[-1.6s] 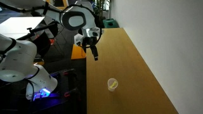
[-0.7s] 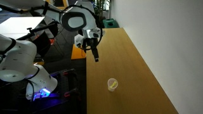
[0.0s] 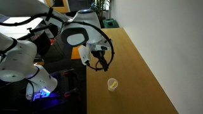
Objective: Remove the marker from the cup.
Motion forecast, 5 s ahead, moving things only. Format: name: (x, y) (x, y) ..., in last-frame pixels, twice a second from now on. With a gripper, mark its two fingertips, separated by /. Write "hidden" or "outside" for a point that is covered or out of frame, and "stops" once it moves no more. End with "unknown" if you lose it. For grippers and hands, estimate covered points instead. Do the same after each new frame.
gripper: (106, 70)/(101, 62) (111, 74)/(105, 66) (109, 79)/(103, 70) (110, 85)/(105, 76) (110, 85)/(105, 76) (111, 86)/(107, 77) (111, 84)/(107, 76) (112, 87)/(107, 79) (115, 87)/(110, 80) (115, 86)/(111, 81) (115, 85)/(111, 80)

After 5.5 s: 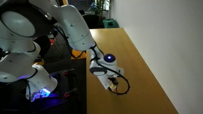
yellow marker: (113, 85) (113, 85) (113, 85) (114, 84) (114, 84) (112, 84) (111, 81) (116, 73) (115, 66) (112, 59) (110, 62)
gripper: (115, 85)/(111, 81) (114, 85)/(111, 81) (115, 85)/(113, 82) (115, 85)/(114, 83) (115, 85)/(114, 83) (115, 83)/(113, 82) (114, 80)/(113, 78) (119, 72)/(118, 71) (118, 58)/(117, 57) (114, 59)/(113, 57) (111, 61)/(110, 60)

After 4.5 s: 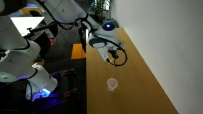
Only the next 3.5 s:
yellow marker: (113, 59) (110, 61) (108, 64) (106, 66) (107, 68) (108, 70) stops
gripper: (115, 58)/(114, 57) (111, 61)/(110, 60) (110, 64)/(109, 62) (109, 65)/(108, 63) (110, 67)/(110, 65) (111, 69)/(110, 67) (114, 69)/(110, 65) (116, 65)/(111, 60)

